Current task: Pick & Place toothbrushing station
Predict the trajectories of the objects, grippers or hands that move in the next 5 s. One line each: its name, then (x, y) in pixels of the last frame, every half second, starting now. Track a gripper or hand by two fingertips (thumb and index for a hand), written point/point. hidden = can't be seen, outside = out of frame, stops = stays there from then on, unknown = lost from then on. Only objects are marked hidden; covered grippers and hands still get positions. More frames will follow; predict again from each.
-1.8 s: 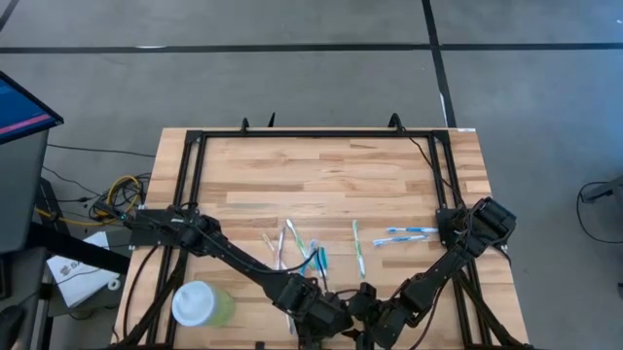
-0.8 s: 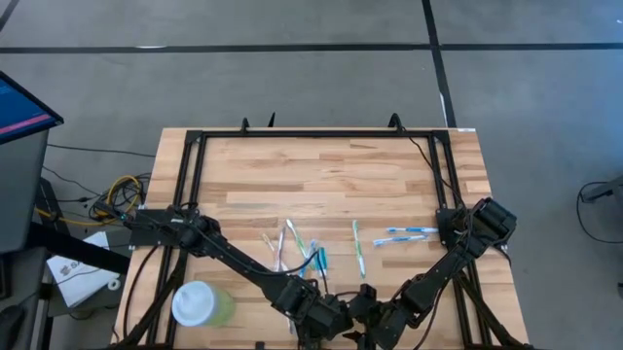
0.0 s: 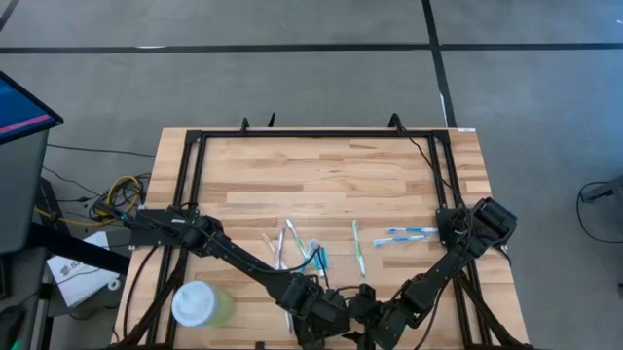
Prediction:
robot's left gripper: (316, 313)/(317, 325) (318, 314)/(319, 326) (315, 321)/(316, 333) (316, 320)/(317, 333) (326, 298)/(330, 310) (329, 270)/(335, 280) (313, 265)/(319, 274) (305, 258)/(309, 265) (296, 259)/(297, 263) (300, 254)/(300, 258) (299, 254)/(300, 258)
robot's right gripper: (343, 335)/(345, 313) (343, 334)/(345, 312) (345, 336)/(347, 313) (351, 333)/(353, 310) (361, 323)/(363, 299) (362, 292)/(365, 269) (360, 278)/(363, 257) (346, 267)/(351, 248) (338, 254)/(344, 236) (335, 254)/(338, 234) (340, 260)/(344, 241)

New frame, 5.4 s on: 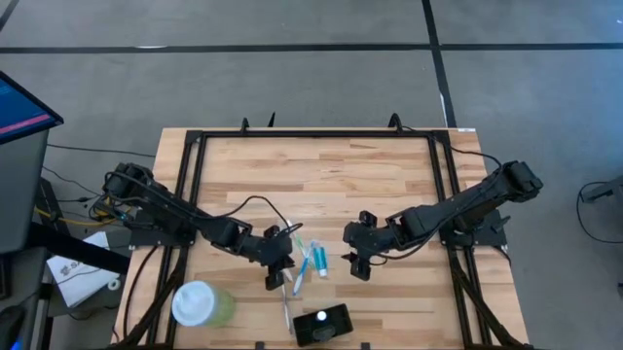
robot's left gripper: (293, 263)/(293, 266) (295, 267)/(295, 267) (296, 267)/(296, 267) (296, 267)/(296, 267) (295, 267)/(295, 267) (297, 271)/(297, 271) (308, 269)/(308, 269) (306, 263)/(306, 263) stops
robot's right gripper: (343, 256)/(346, 242) (344, 259)/(344, 259) (343, 265)/(343, 265) (342, 261)/(342, 261) (341, 266)/(341, 266) (340, 263)/(340, 263) (344, 266)/(344, 266) (348, 264)/(348, 264) (379, 242)/(379, 242) (392, 256)/(391, 246) (390, 253)/(390, 239)

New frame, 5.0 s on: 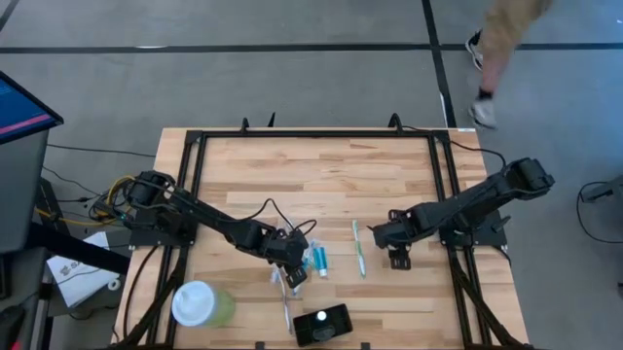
blue and white toothbrush: hidden (401, 243) (400, 244) (399, 247) (397, 250) (388, 251) (365, 249) (344, 254) (332, 270) (340, 290) (337, 282)
passerby's hand: outside (580, 86)/(562, 87) (566, 112)/(553, 116) outside outside outside outside outside outside outside outside
robot's left gripper: (302, 264)/(302, 264) (302, 262)/(302, 262) (302, 261)/(302, 261) (301, 261)/(301, 261) (301, 260)/(301, 261) (301, 261)/(301, 261) (300, 256)/(300, 256) (292, 263)/(292, 263) (293, 273)/(293, 273) (288, 288)/(288, 288) (290, 285)/(290, 286)
robot's right gripper: (390, 253)/(390, 239) (388, 251)/(388, 240) (387, 250)/(386, 240) (388, 250)/(388, 243) (388, 247)/(388, 247) (370, 248)/(370, 247) (349, 245)/(349, 245) (323, 239)/(323, 239) (321, 265)/(321, 265) (334, 284)/(334, 283) (333, 275)/(333, 275)

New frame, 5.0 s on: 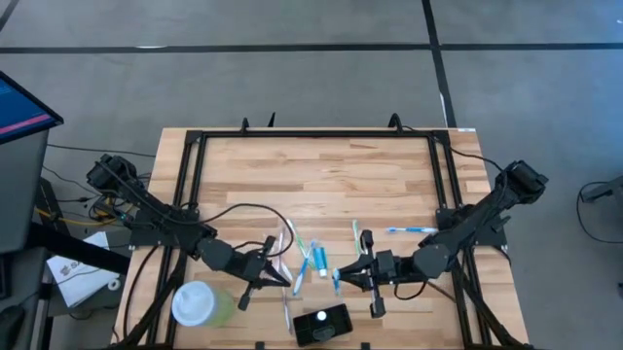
blue and white toothbrush: (337, 282) (344, 300) (349, 302) (347, 306) (343, 305) (340, 308) (339, 309) (338, 310) stops
robot's right gripper: (333, 275)/(333, 275) (342, 292)/(342, 292) (350, 294)/(350, 294) (343, 298)/(343, 298) (339, 297)/(339, 297) (336, 299)/(336, 299) (335, 301)/(335, 300) (334, 301)/(332, 296) (334, 301)/(331, 292) (337, 308)/(333, 298) (330, 315)/(327, 307)

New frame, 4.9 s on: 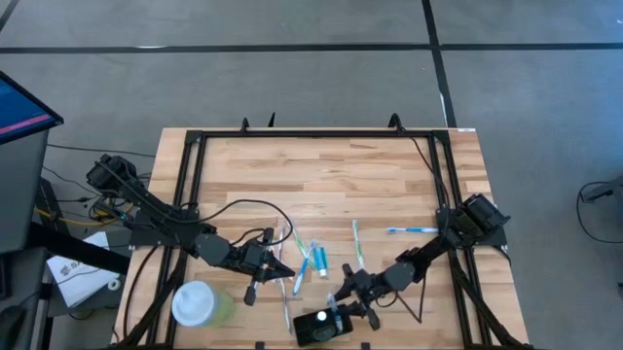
robot's right gripper: (332, 314)/(328, 304) (329, 312)/(328, 311) (331, 307)/(331, 306) (331, 307)/(331, 306) (331, 307)/(331, 307) (331, 306)/(330, 305) (331, 304)/(331, 303) (332, 309)/(329, 298) (332, 310)/(329, 294) (343, 304)/(340, 288) (361, 293)/(358, 277)

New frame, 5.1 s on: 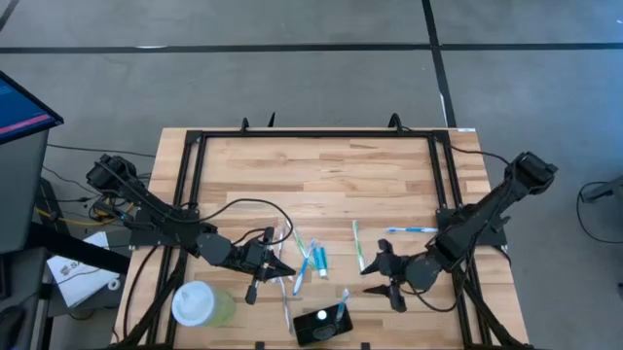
robot's left gripper: (295, 273)/(295, 273) (295, 269)/(295, 269) (292, 268)/(292, 268) (287, 225)/(287, 225) (275, 224)/(275, 224) (283, 249)/(283, 249) (263, 263)/(263, 263) (272, 260)/(271, 262) (277, 252)/(271, 260) (281, 248)/(274, 254) (284, 242)/(278, 248)
robot's right gripper: (364, 290)/(362, 274) (376, 268)/(377, 254) (369, 252)/(373, 240) (358, 230)/(362, 219) (357, 229)/(362, 218) (358, 224)/(363, 214) stops

